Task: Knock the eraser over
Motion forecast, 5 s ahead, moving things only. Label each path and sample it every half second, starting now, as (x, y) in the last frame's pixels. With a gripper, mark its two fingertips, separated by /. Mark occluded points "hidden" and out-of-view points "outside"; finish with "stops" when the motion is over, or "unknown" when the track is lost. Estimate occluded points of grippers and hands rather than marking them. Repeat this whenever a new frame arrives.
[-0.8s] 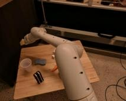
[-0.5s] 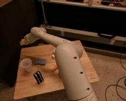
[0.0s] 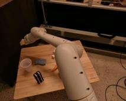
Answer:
robot's right gripper: (20, 44)/(27, 42) (20, 44)/(27, 42) (20, 44)/(27, 42) (21, 43)/(28, 42) (31, 46)/(33, 46) (37, 53)/(38, 52) (42, 60)/(42, 60) (45, 64)/(45, 64) (43, 69)/(44, 69) (43, 70)/(43, 69) (42, 69)/(42, 68)

